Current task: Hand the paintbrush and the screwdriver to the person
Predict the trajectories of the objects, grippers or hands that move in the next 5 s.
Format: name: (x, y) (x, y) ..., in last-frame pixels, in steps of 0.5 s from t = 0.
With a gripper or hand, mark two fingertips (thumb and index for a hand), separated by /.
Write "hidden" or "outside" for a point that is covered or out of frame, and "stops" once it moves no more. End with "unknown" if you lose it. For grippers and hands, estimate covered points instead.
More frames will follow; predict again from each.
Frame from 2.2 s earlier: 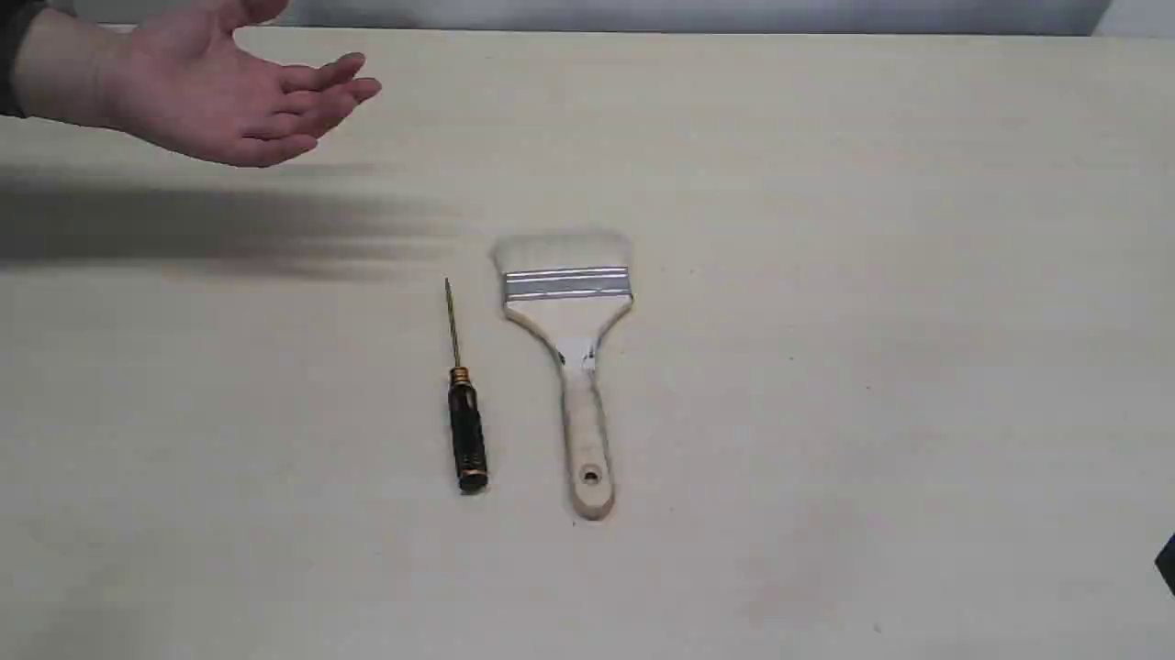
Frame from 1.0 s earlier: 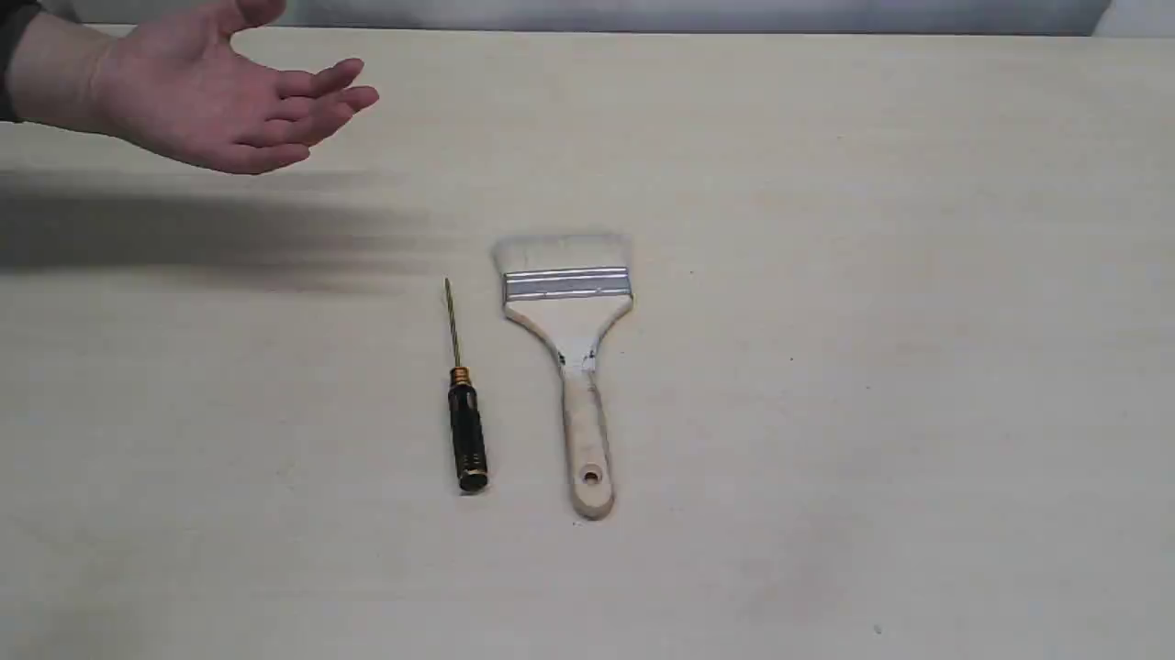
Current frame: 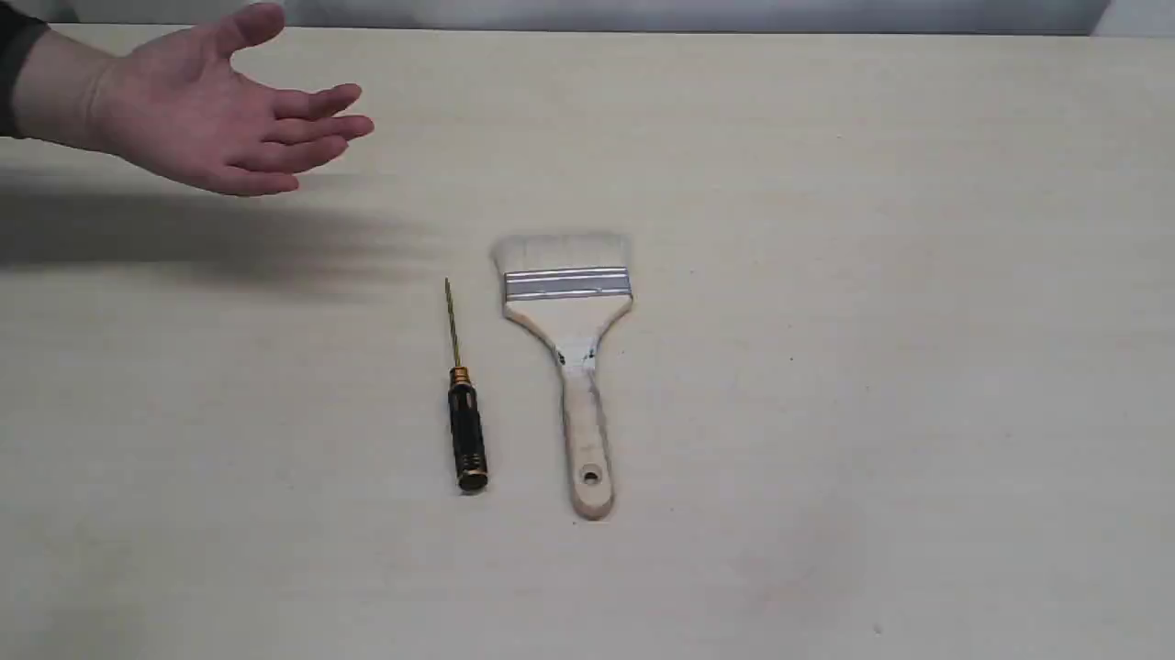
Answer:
wooden-handled paintbrush: (573, 359) (573, 359) (573, 359) (573, 359) (572, 359) (569, 357) (572, 352) (595, 335) (503, 26) hidden hidden
human hand: (279, 16)/(358, 92) (283, 22)/(358, 97) (284, 27)/(360, 102) (283, 32)/(358, 106) (285, 33)/(360, 107) (285, 34)/(361, 107) (285, 35)/(362, 108) (286, 35)/(362, 108) (288, 40)/(362, 119) outside outside
robot's right gripper: outside outside outside (589, 125)/(665, 78) (567, 337)/(650, 298) (538, 376)/(617, 341) (535, 377)/(586, 358) (587, 348)/(627, 323) (447, 24)/(508, 9) (214, 89)/(271, 64) (190, 110)/(286, 68)

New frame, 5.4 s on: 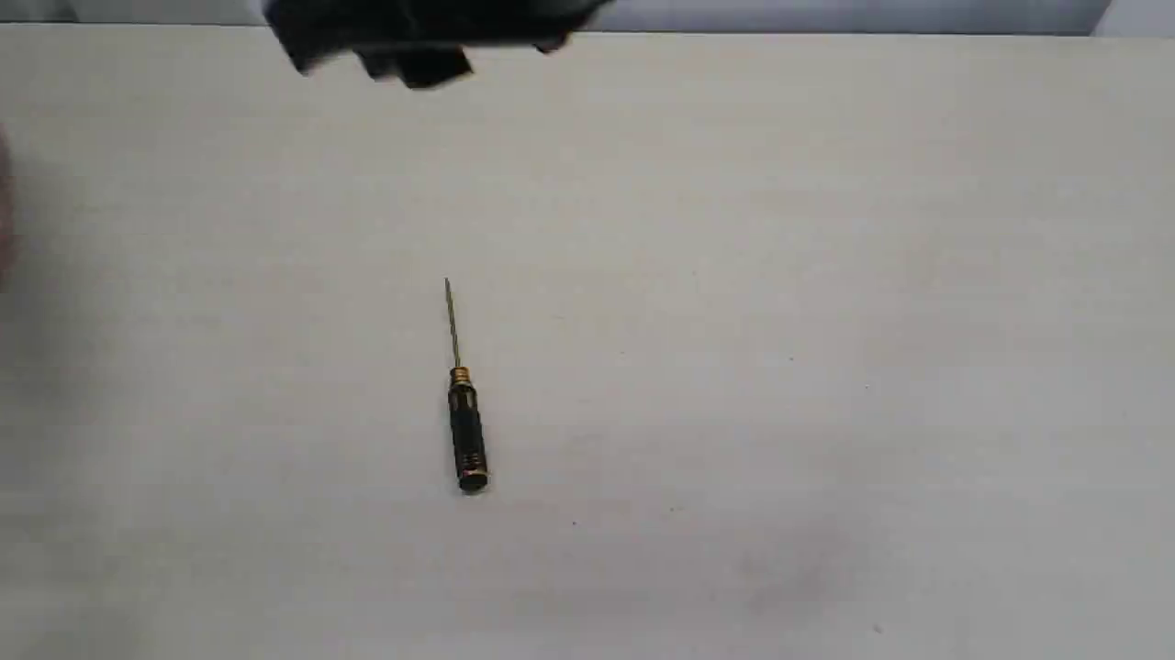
black and gold screwdriver: (463, 396) (463, 396) (462, 395) (460, 369) (387, 213) (213, 144) (40, 299) hidden hidden hidden hidden
human hand: outside outside outside (311, 9)/(390, 89) (282, 35)/(380, 130) (173, 116)/(294, 207) (34, 282)/(83, 345) outside outside outside outside
robot's right gripper: (363, 63)/(471, 19) (459, 269)/(545, 222) (442, 417)/(514, 377) (470, 426)/(496, 409) (357, 156)/(390, 138) (246, 171)/(300, 145) (315, 77)/(324, 71) (572, 107)/(581, 100) (1028, 324)/(1036, 318) outside outside

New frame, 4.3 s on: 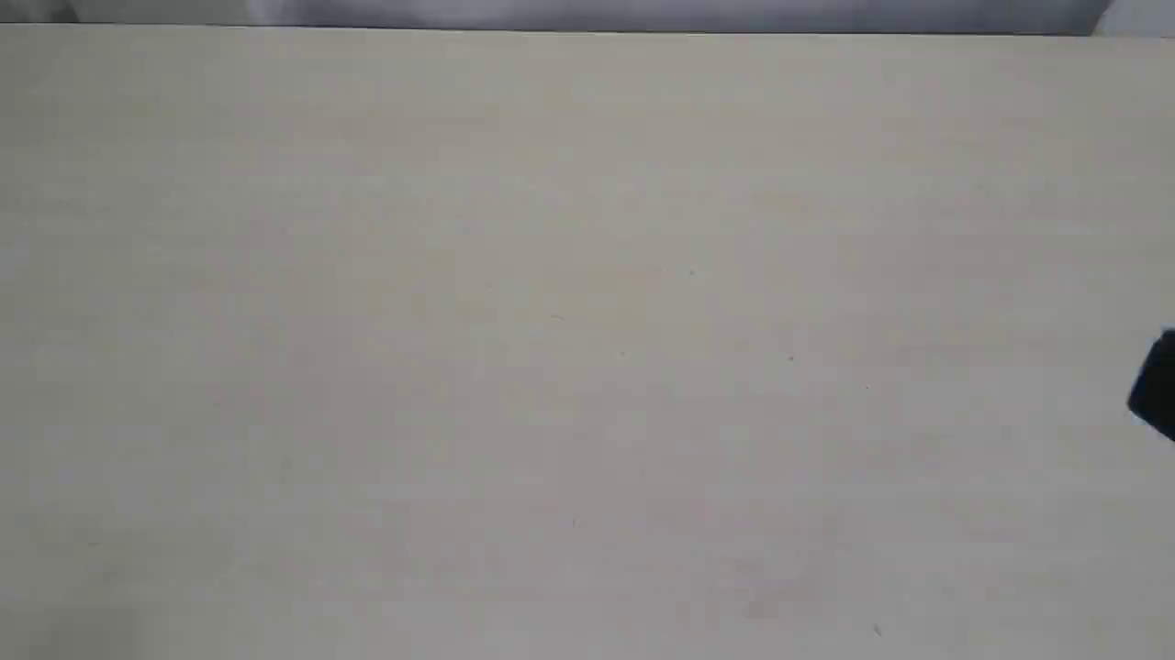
robot's right gripper: (1170, 397)/(1173, 393) outside outside outside outside outside outside outside outside outside outside

